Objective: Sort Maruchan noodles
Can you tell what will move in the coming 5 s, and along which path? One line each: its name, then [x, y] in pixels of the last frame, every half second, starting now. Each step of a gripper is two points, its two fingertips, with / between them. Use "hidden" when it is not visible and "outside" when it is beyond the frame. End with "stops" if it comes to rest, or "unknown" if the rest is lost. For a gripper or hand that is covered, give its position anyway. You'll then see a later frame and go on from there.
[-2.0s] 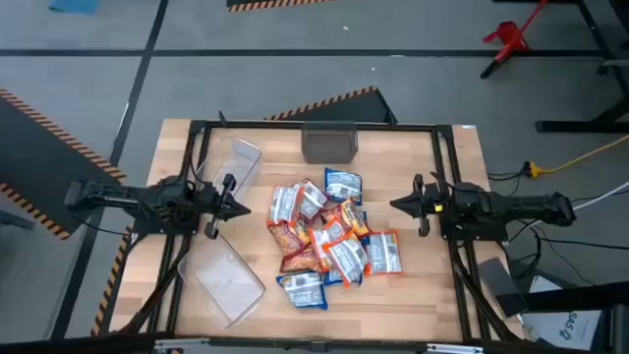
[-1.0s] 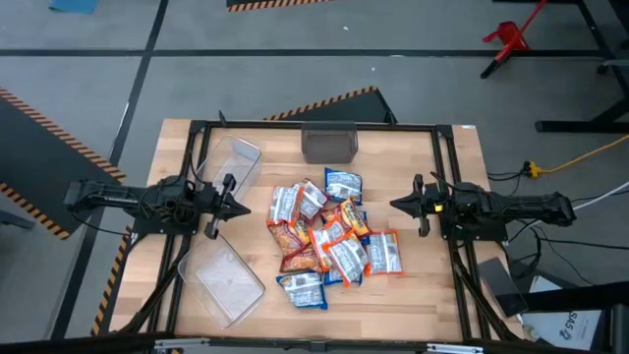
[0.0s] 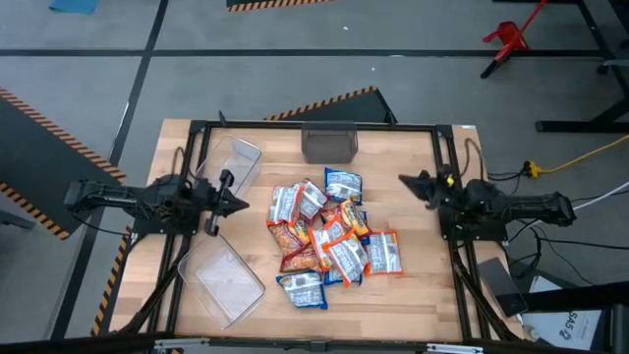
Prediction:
orange and white snack packet: [382, 253] [382, 253] [382, 253] [382, 253] [382, 253] [381, 253] [381, 253] [386, 247] [384, 204] [363, 150] [338, 122]
robot's left gripper: [248, 205]/[248, 205] [211, 178]/[211, 178] [198, 148]/[198, 148] [231, 163]/[229, 169] [238, 164]/[232, 178] [238, 160]/[233, 174] [238, 155]/[235, 169] [238, 152]/[235, 165] [237, 147]/[236, 159] [236, 144]/[237, 156] [233, 135]/[237, 146]
robot's right gripper: [401, 174]/[401, 174] [417, 152]/[417, 152] [411, 151]/[412, 147] [382, 213]/[391, 201] [391, 235]/[406, 227] [386, 241]/[403, 238] [382, 244]/[396, 242] [388, 243]/[389, 242] [395, 201]/[395, 201] [370, 135]/[370, 135] [344, 116]/[344, 116]

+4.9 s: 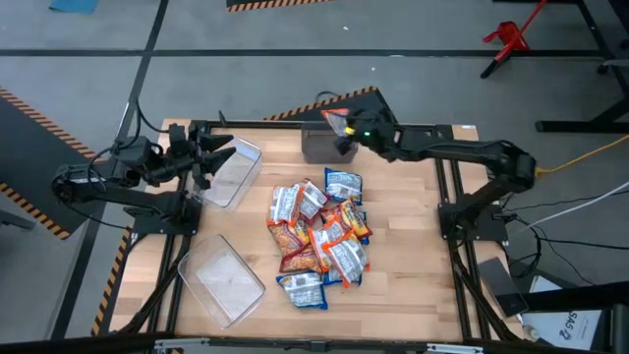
orange and white snack packet: [339, 123] [333, 121] [329, 126] [325, 128] [321, 130] [320, 131] [322, 131] [323, 133] [324, 136] [323, 139] [321, 143]
robot's right gripper: [347, 118]/[347, 118] [337, 114]/[337, 114] [335, 120]/[336, 119] [324, 137]/[329, 126] [321, 147]/[324, 136] [325, 150]/[328, 139] [327, 146]/[328, 145] [321, 125]/[321, 125] [329, 123]/[329, 123] [329, 136]/[329, 136] [320, 129]/[320, 129]

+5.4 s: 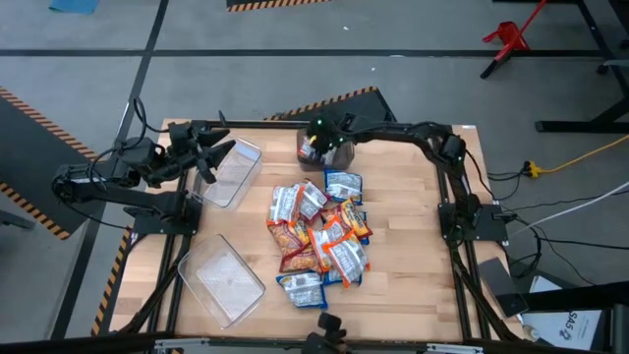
orange and white snack packet: [285, 205] [285, 205] [285, 205] [285, 205] [284, 205] [284, 204] [284, 185] [305, 150] [328, 129] [326, 137] [325, 144]
robot's right gripper: [311, 148]/[311, 148] [322, 148]/[322, 148] [337, 168]/[338, 168] [308, 208]/[308, 199] [292, 196]/[298, 177] [291, 201]/[296, 191] [288, 191]/[288, 191] [314, 125]/[314, 125] [325, 123]/[325, 123] [331, 129]/[331, 129] [339, 149]/[346, 144]

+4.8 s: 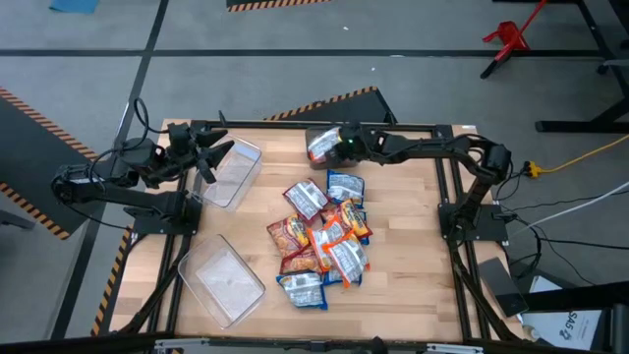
orange and white snack packet: [347, 259] [347, 259] [347, 259] [347, 259] [347, 259] [346, 259] [344, 262] [342, 255] [346, 176] [355, 119] [359, 110]
robot's right gripper: [333, 147]/[339, 144] [331, 133]/[338, 128] [335, 149]/[341, 144] [329, 158]/[334, 153] [363, 240]/[367, 232] [353, 262]/[365, 245] [349, 263]/[357, 253] [351, 258]/[351, 257] [347, 173]/[347, 173] [368, 115]/[368, 115] [364, 120]/[364, 120]

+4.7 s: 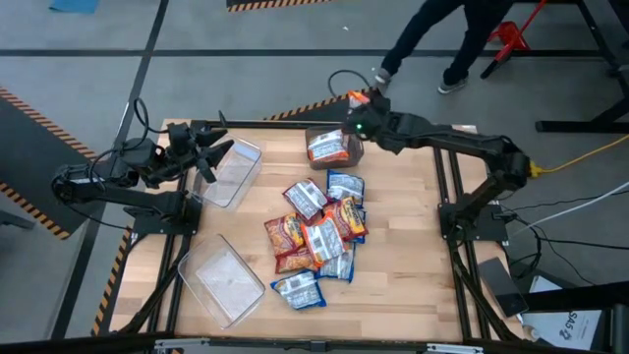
orange and white snack packet: [360, 109] [358, 111] [355, 117] [355, 126] [356, 127] [355, 129] [353, 132] stops
robot's right gripper: [366, 117]/[366, 117] [364, 120]/[364, 120] [360, 128]/[360, 128] [360, 134]/[360, 134] [354, 136]/[357, 137] [337, 136]/[347, 135] [354, 143]/[363, 141] [349, 152]/[358, 149] [349, 145]/[361, 141] [354, 198]/[364, 186] [347, 225]/[358, 217]

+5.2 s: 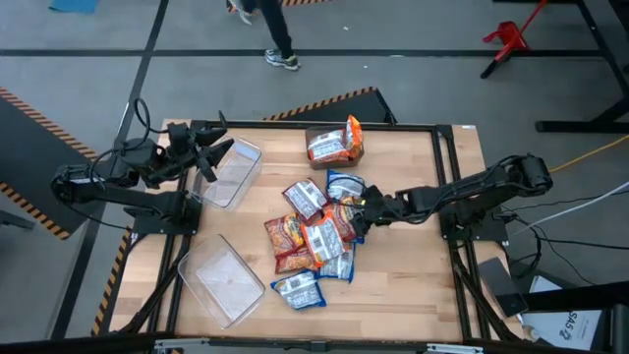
red and yellow snack packet: [345, 219] [341, 219] [340, 215] [311, 164] [280, 144] [248, 145] [236, 145] [241, 155] stops
robot's left gripper: [228, 131]/[234, 140] [228, 131]/[234, 141] [227, 131]/[234, 140] [227, 130]/[234, 140] [217, 126]/[223, 135] [217, 126]/[223, 135] [217, 126]/[223, 135] stops
robot's right gripper: [349, 221]/[361, 214] [341, 225]/[351, 218] [344, 214]/[345, 213] [330, 155]/[330, 155] [275, 141]/[275, 141] [243, 146]/[243, 146] [244, 146]/[246, 144] [245, 144]/[250, 136] [278, 157]/[284, 146] [312, 203]/[311, 191] [345, 193]/[344, 181]

